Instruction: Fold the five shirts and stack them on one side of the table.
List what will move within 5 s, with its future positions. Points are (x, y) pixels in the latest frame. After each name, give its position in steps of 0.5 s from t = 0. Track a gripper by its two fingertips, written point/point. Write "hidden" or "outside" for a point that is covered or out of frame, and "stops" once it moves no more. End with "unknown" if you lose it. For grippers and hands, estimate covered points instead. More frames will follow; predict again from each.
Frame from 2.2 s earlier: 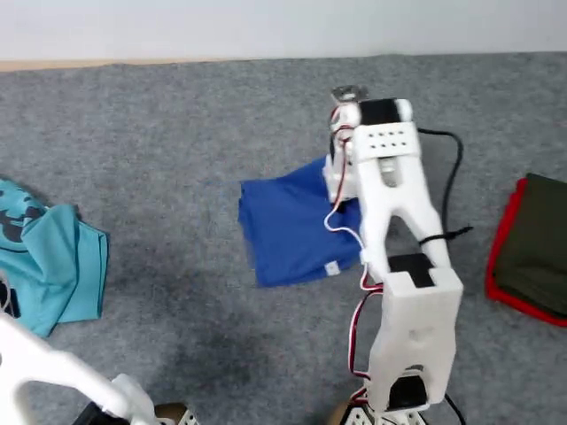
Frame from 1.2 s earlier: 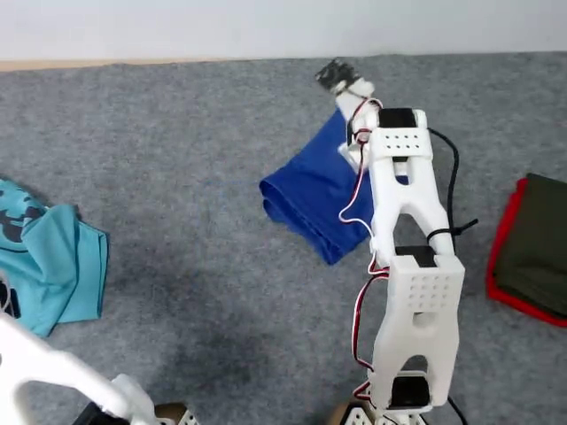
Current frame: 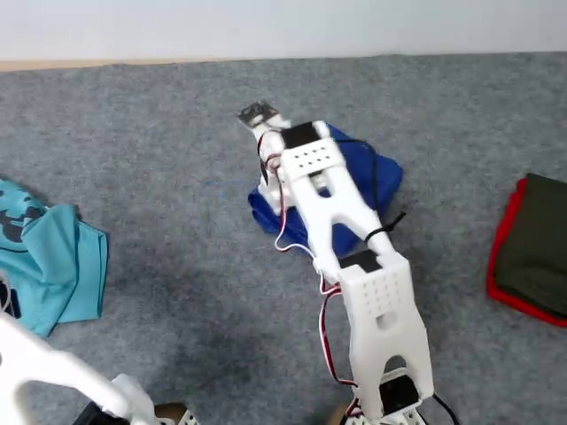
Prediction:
blue shirt: (326, 189) (325, 192) (325, 194) (324, 191) (324, 187) (362, 193) (448, 199) (504, 201) (521, 204) (525, 202) (528, 221)
right gripper: (279, 195)/(299, 182) (300, 188)/(321, 184) (320, 180)/(342, 186) (335, 175)/(352, 184) (342, 175)/(351, 179) (379, 172)/(388, 174) (461, 158)/(470, 159) (529, 159)/(537, 160) (554, 165)/(563, 167) (558, 158)/(565, 160) outside

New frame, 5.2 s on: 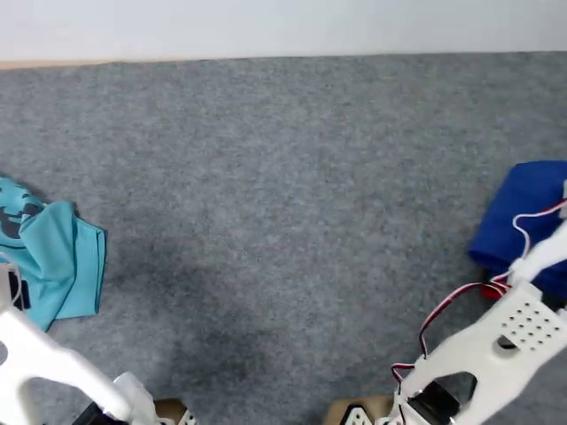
blue shirt: (529, 228) (538, 233) (542, 235) (541, 235) (536, 239) stops
left gripper: outside outside outside outside outside outside outside outside (35, 275)/(18, 271) (47, 294)/(17, 282) (43, 289)/(16, 277)

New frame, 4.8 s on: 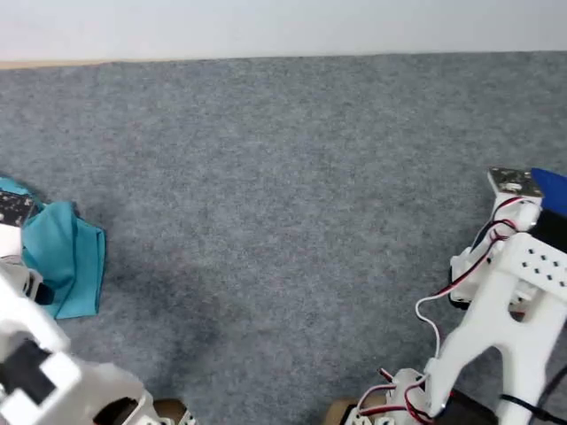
teal printed shirt: (44, 255) (40, 246) (137, 218) (235, 190) (244, 193) (232, 205) (224, 212) (224, 212) (224, 211) (209, 207) (181, 211)
left gripper: (51, 296)/(11, 279) (31, 279)/(23, 274) (128, 235)/(119, 229) (224, 190)/(216, 184) (217, 208)/(203, 195) (183, 241)/(164, 220) (165, 268)/(142, 243) (173, 278)/(150, 254) (175, 267)/(160, 254) (136, 237)/(130, 232) (87, 233)/(80, 228)
right gripper: (471, 293)/(484, 293) (471, 293)/(484, 293) (466, 302)/(478, 301) (461, 310)/(473, 309) (449, 307)/(461, 305) (435, 300)/(446, 299) (426, 297)/(438, 295) (426, 297)/(438, 295) (426, 297)/(438, 295) (425, 277)/(437, 274) (407, 256)/(419, 250)

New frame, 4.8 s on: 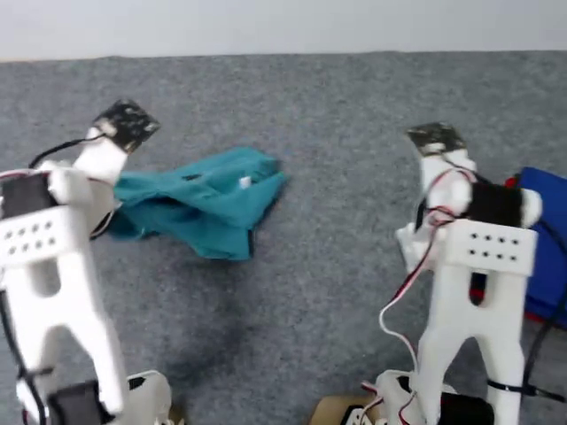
teal printed shirt: (193, 204) (163, 222) (159, 230) (159, 230) (160, 229) (163, 210) (166, 166) (218, 163) (227, 247) (234, 250) (237, 251)
left gripper: (104, 217)/(97, 212) (63, 258)/(56, 252) (74, 286)/(67, 281) (76, 287)/(69, 282) (69, 279)/(62, 274) (56, 233)/(48, 229) (49, 146)/(39, 143) (65, 144)/(54, 140) (107, 228)/(98, 221) (113, 252)/(92, 234) (120, 259)/(96, 238)
right gripper: (424, 258)/(437, 253) (380, 252)/(392, 246) (291, 208)/(305, 195) (232, 200)/(247, 184) (221, 194)/(231, 183) (247, 150)/(254, 143) (299, 68)/(307, 61) (365, 56)/(377, 49) (326, 155)/(335, 148) (335, 164)/(344, 158) (339, 169)/(346, 163)

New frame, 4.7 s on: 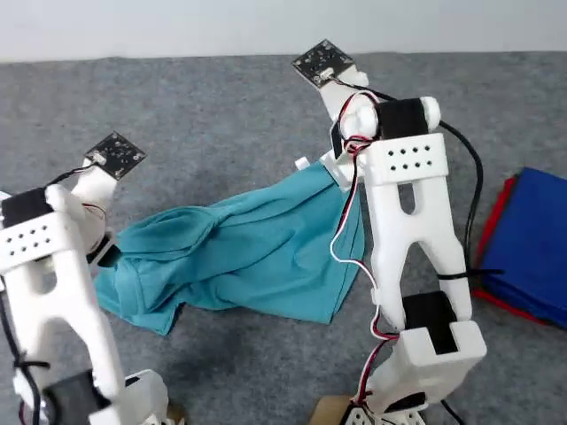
left gripper: (115, 262)/(89, 239) (123, 257)/(101, 238) (130, 251)/(112, 236) (116, 234)/(106, 226) (129, 235)/(104, 215) (128, 232)/(111, 220) (127, 230)/(119, 224) (128, 230)/(116, 221) (130, 230)/(114, 218) (134, 229)/(114, 214) (141, 224)/(122, 210)

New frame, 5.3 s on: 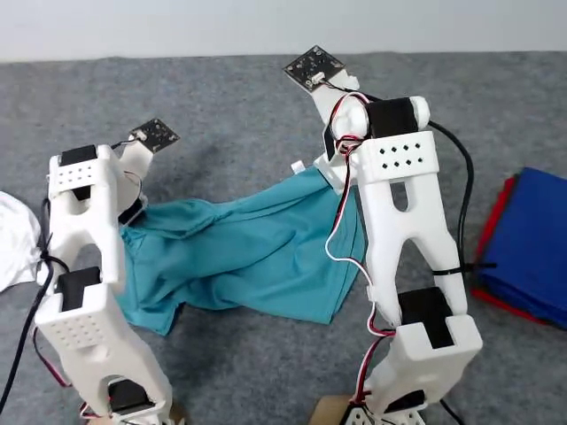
teal printed shirt: (237, 251) (237, 251) (234, 222) (228, 180) (219, 169) (229, 214) (229, 214) (206, 232) (206, 236) stops
left gripper: (140, 222)/(120, 207) (135, 218)/(128, 212) (110, 171)/(102, 166) (79, 113)/(70, 109) outside outside (53, 98)/(43, 94) (110, 97)/(102, 92) (120, 123)/(112, 119) (120, 157)/(108, 151) (122, 166)/(105, 160)
right gripper: (333, 171)/(341, 165) (333, 171)/(341, 165) (352, 138)/(361, 131) (400, 92)/(411, 86) (450, 97)/(463, 92) (508, 133)/(521, 132) (440, 119)/(451, 114) (398, 112)/(408, 107) (369, 134)/(385, 123) (295, 158)/(315, 143) (277, 168)/(298, 153)

